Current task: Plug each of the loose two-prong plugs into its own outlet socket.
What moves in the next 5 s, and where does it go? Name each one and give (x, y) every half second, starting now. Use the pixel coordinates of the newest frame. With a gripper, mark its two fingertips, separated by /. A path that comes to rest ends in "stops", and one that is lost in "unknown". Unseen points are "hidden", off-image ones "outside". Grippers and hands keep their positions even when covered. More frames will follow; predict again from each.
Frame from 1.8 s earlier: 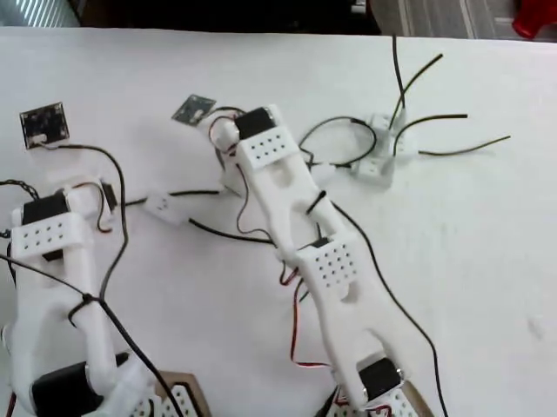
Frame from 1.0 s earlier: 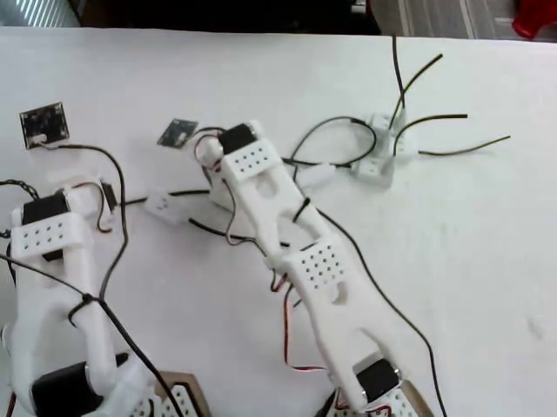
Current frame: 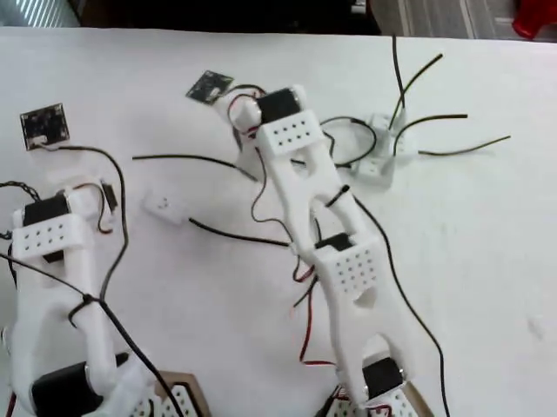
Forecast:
white plug with black cord: (202, 162) (268, 151) (300, 177) (331, 202) (351, 219) (352, 223) (354, 228) (357, 230) (361, 228) (364, 227) (365, 230)
right gripper: (253, 181)/(262, 174) (326, 185)/(335, 180) (347, 213)/(357, 209) (369, 241)/(379, 237) (384, 259)/(394, 255) (389, 261)/(399, 256) (393, 264)/(403, 257) (397, 265)/(407, 258) (400, 266)/(412, 259) (403, 267)/(416, 260) (408, 267)/(418, 260)

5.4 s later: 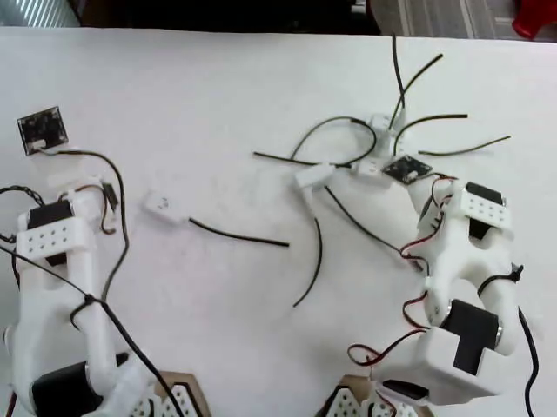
white plug with black cord: (374, 233) (376, 233) (377, 234) (386, 228) (390, 224) (374, 235) (372, 235) (374, 229) (367, 197) (309, 149) (269, 151)
left gripper: (100, 207)/(113, 205) (100, 207)/(113, 205) (100, 207)/(113, 205) (100, 207)/(113, 205) (100, 207)/(113, 205) (100, 207)/(113, 205) (100, 207)/(113, 205) (101, 207)/(114, 205) (106, 206)/(119, 204) (112, 204)/(125, 203) (151, 200)/(165, 201)
right gripper: (419, 269)/(428, 263) (420, 270)/(430, 264) (422, 272)/(432, 265) (423, 271)/(434, 265) (419, 272)/(431, 265) (398, 281)/(410, 274) (396, 279)/(409, 272) (398, 273)/(411, 266) (388, 248)/(401, 244) (319, 214)/(334, 209) (272, 210)/(288, 205)

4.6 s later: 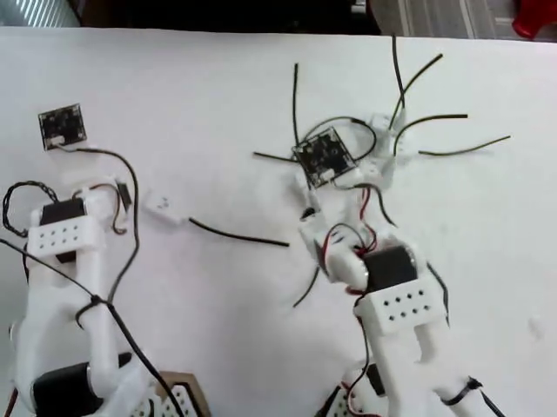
white plug with black cord: (298, 139) (262, 153) (241, 166) (271, 182) (307, 231) (327, 223) (331, 223) (337, 221) stops
white socket with black cord: (200, 221) (200, 221) (200, 221) (200, 221) (200, 221) (203, 222) (217, 230) (213, 238) (190, 229) (190, 229) (201, 235)
left gripper: (113, 204)/(126, 203) (161, 199)/(175, 200) (198, 197)/(217, 200) (206, 192)/(248, 196) (189, 199)/(249, 212) (151, 202)/(203, 205) (159, 222)/(200, 222) (163, 238)/(196, 239) (119, 236)/(142, 233) (138, 230)/(177, 212) (146, 235)/(179, 221)
right gripper: (305, 207)/(320, 202) (264, 211)/(280, 206) (240, 223)/(257, 216) (242, 232)/(259, 225) (250, 232)/(267, 227) (272, 217)/(289, 215) (277, 215)/(295, 212) (283, 211)/(300, 209) stops

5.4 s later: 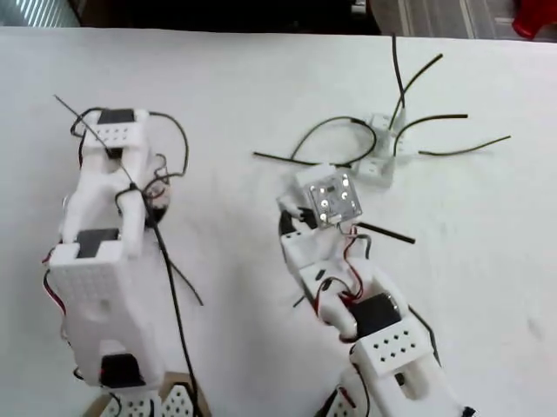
white plug with black cord: (339, 221) (339, 221) (339, 221) (339, 221) (342, 220) (345, 219) (347, 218) (348, 218) stops
white socket with black cord: (164, 250) (171, 248) (171, 248) (171, 248) hidden hidden hidden hidden hidden (193, 263) (188, 255)
left gripper: (144, 228)/(155, 221) (155, 219)/(164, 212) (159, 213)/(180, 205) (163, 208)/(195, 199) (150, 206)/(179, 199) (138, 204)/(163, 198) (141, 205)/(163, 203) (168, 209)/(189, 215) (190, 215)/(210, 225) (205, 225)/(224, 233) (197, 216)/(216, 221)
right gripper: (285, 210)/(302, 208) (285, 210)/(302, 208) (285, 210)/(302, 208) (285, 210)/(302, 208) (287, 208)/(305, 206) (290, 206)/(307, 204) (292, 205)/(309, 203) (293, 204)/(310, 203) (294, 204)/(311, 202) stops

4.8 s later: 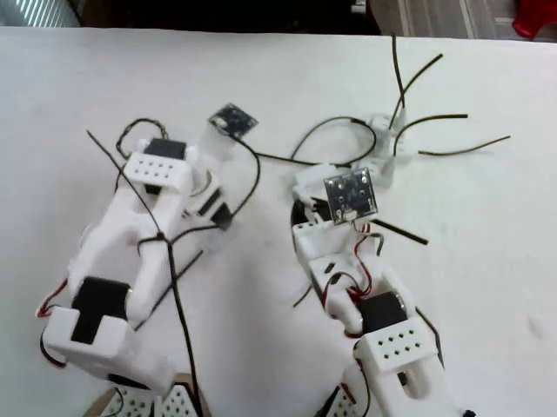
white plug with black cord: (352, 217) (352, 217) (352, 217) (352, 217) (352, 217) (352, 217) (345, 218) (311, 219) (282, 200) (276, 191) (270, 183)
white socket with black cord: (192, 262) (181, 244) (179, 245) (180, 244) (182, 245) (192, 247) (200, 249) stops
left gripper: (205, 224)/(225, 229) (184, 204)/(203, 209) (196, 220)/(224, 229) (200, 225)/(220, 230) (205, 227)/(219, 230) (215, 220)/(231, 225) (216, 205)/(233, 212) (180, 170)/(193, 174) (128, 171)/(141, 172) (125, 191)/(138, 191) (122, 211)/(135, 211)
right gripper: (297, 202)/(314, 200) (297, 202)/(314, 201) (296, 202)/(313, 201) (296, 202)/(313, 201) (296, 202)/(313, 201) (296, 202)/(313, 201) (289, 206)/(306, 204) (256, 220)/(273, 216) (236, 223)/(250, 216) (239, 225)/(253, 217) (242, 226)/(255, 218)

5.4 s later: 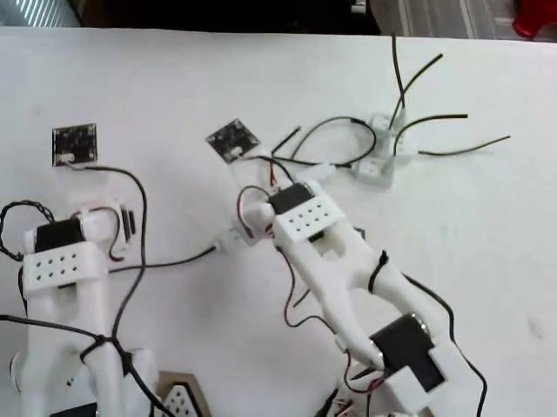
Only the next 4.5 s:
white plug with black cord: (265, 176) (262, 176) (276, 156) (301, 122) (317, 124) stops
white socket with black cord: (200, 249) (200, 252) (213, 230) (236, 190) (240, 182) stops
left gripper: (120, 227)/(133, 226) (121, 228)/(134, 227) (122, 229)/(135, 228) (123, 229)/(136, 228) (118, 227)/(132, 225) (116, 222)/(131, 218) (129, 232)/(146, 229) (143, 258)/(159, 257) (158, 283)/(172, 286) (158, 285)/(173, 288)
right gripper: (245, 227)/(257, 218) (242, 227)/(254, 218) (255, 207)/(267, 199) (277, 174)/(290, 167) (286, 176)/(310, 166) (314, 207)/(339, 199) (348, 247)/(364, 244) (346, 268)/(361, 265) (345, 288)/(358, 286) (345, 288)/(358, 285)

